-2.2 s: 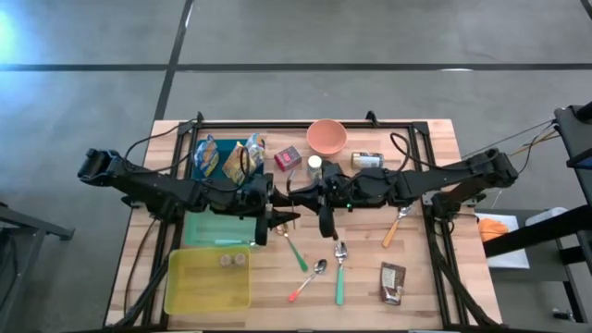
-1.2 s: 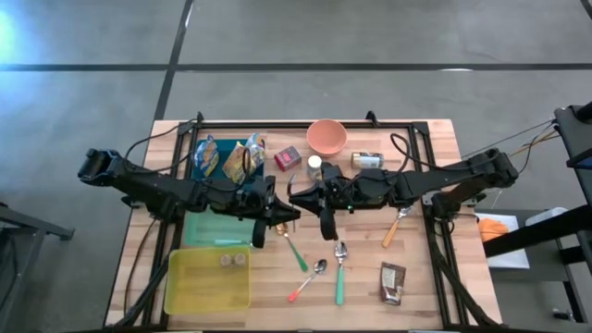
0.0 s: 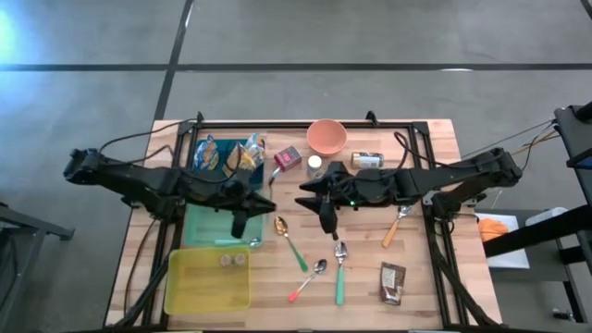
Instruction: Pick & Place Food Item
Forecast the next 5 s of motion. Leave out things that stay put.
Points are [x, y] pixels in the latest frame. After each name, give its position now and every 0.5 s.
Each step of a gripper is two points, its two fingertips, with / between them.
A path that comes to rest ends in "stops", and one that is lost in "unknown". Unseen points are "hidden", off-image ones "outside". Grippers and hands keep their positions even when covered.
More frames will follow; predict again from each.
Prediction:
silver spoon: [272, 191] [239, 197] [230, 207] [231, 217] [231, 223] [232, 227] [232, 230] stops
robot's left gripper: [274, 206]/[274, 208] [229, 210]/[230, 211] [219, 213]/[219, 215] [218, 223]/[219, 224] [222, 228]/[222, 230] [221, 233]/[222, 235] [223, 235]/[223, 237] [221, 238]/[221, 239] [221, 237]/[221, 239] [222, 236]/[221, 241] [221, 232]/[221, 242]
robot's right gripper: [296, 199]/[300, 188] [298, 197]/[303, 185] [298, 196]/[303, 185] [302, 202]/[307, 191] [305, 198]/[309, 187] stops

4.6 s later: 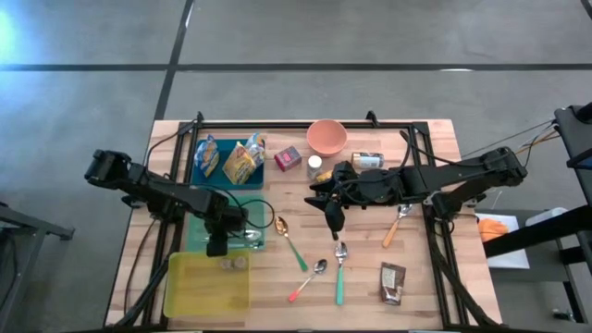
robot's left gripper: [222, 235]/[221, 242] [223, 230]/[223, 241] [243, 217]/[243, 230] [267, 210]/[267, 223] [268, 207]/[268, 220] [270, 202]/[272, 213] [271, 190]/[275, 199] [272, 185]/[276, 193] stops
robot's right gripper: [305, 199]/[310, 188] [309, 200]/[315, 191] [333, 199]/[343, 194] [368, 212]/[380, 210] [370, 199]/[381, 194] [363, 169]/[369, 159] [367, 161]/[371, 152] [368, 165]/[368, 155] [365, 166]/[365, 156] stops

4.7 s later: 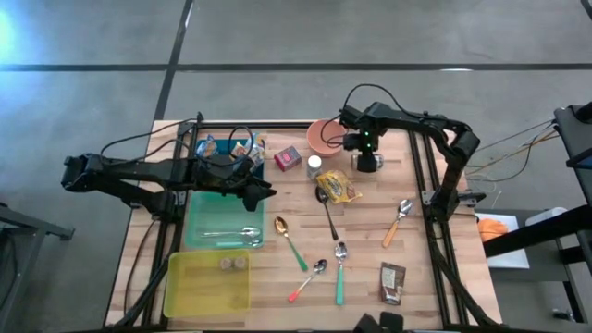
silver and gold can: [367, 162] [367, 164] [368, 165] [369, 165] [371, 164] [370, 165] [369, 166] [370, 167] [365, 170] [352, 183] [339, 195]
robot's left gripper: [272, 186]/[276, 192] [272, 186]/[276, 192] [272, 186]/[276, 192] [272, 186]/[276, 192] [272, 186]/[276, 193] [272, 186]/[276, 193] [272, 186]/[276, 193] [272, 186]/[276, 193] [273, 185]/[277, 193] [280, 171]/[285, 173] [284, 162]/[288, 164]
robot's right gripper: [364, 165]/[364, 156] [363, 163]/[365, 154] [367, 167]/[369, 157] [368, 172]/[371, 156] [365, 171]/[368, 153] [376, 181]/[377, 163] [369, 179]/[370, 161] [369, 179]/[371, 167] [360, 184]/[364, 174] [346, 189]/[347, 181] [336, 212]/[335, 202]

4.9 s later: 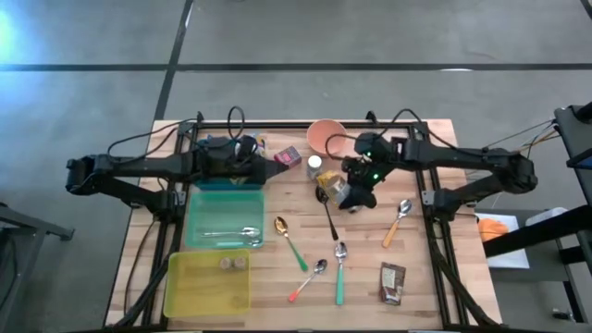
silver and gold can: [340, 192] [333, 203] [326, 215] [306, 217] [298, 216] [298, 215] [297, 214] [298, 217] [299, 219] stops
robot's left gripper: [284, 164]/[288, 166] [281, 172]/[287, 172] [280, 178]/[288, 180] [281, 192]/[285, 195] [281, 200]/[283, 208] [282, 201]/[283, 210] [286, 206]/[287, 216] stops
robot's right gripper: [338, 208]/[337, 199] [328, 226]/[327, 216] [321, 229]/[318, 218] [302, 231]/[301, 221] [292, 231]/[290, 221] [291, 229]/[290, 219] [288, 223]/[288, 214] [290, 228]/[289, 219] [296, 235]/[293, 227] stops

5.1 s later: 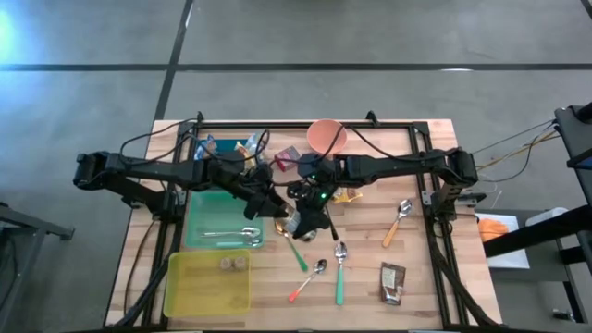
silver and gold can: [298, 222] [298, 221] [296, 220] [294, 219] [293, 221] [282, 223] [257, 228] [235, 244] [227, 264] [227, 270] [222, 266]
small clear shaker: [226, 264] [226, 264] [226, 264] [226, 264] [226, 264] [226, 264] [226, 264] [226, 264] hidden hidden [234, 273]
robot's left gripper: [289, 210]/[287, 219] [286, 210]/[286, 220] [287, 207]/[288, 217] [287, 208]/[288, 216] [286, 209]/[287, 216] [275, 216]/[276, 223] [246, 214]/[250, 224] [229, 237]/[228, 255] [231, 258]/[226, 277] [231, 254]/[227, 274] [221, 250]/[220, 270]
robot's right gripper: [293, 237]/[291, 229] [293, 237]/[291, 228] [291, 235]/[289, 226] [289, 235]/[288, 227] [289, 236]/[287, 225] [291, 228]/[292, 218] [295, 217]/[298, 208] [302, 200]/[308, 188] [316, 192]/[324, 179] [324, 201]/[331, 187] [328, 206]/[334, 193]

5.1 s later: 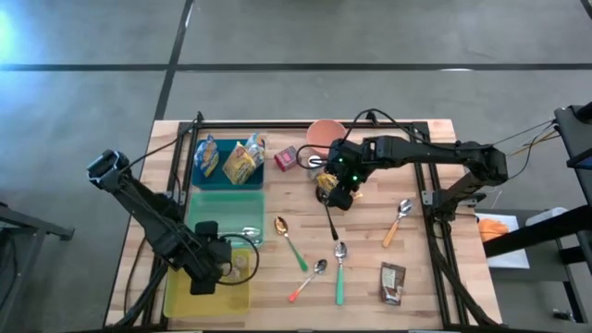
robot's left gripper: [219, 251]/[218, 270] [222, 256]/[223, 274] [223, 250]/[226, 268] [223, 246]/[226, 269] [219, 253]/[223, 276] [218, 233]/[226, 257] [247, 209]/[261, 226] [254, 195]/[267, 211] [254, 188]/[268, 202] stops
robot's right gripper: [328, 206]/[334, 193] [328, 206]/[334, 192] [328, 207]/[333, 192] [328, 207]/[333, 192] [328, 204]/[334, 189] [332, 194]/[338, 175] [333, 203]/[336, 189] [338, 203]/[339, 192] [338, 205]/[337, 193] [338, 206]/[335, 195] [334, 201]/[333, 198]

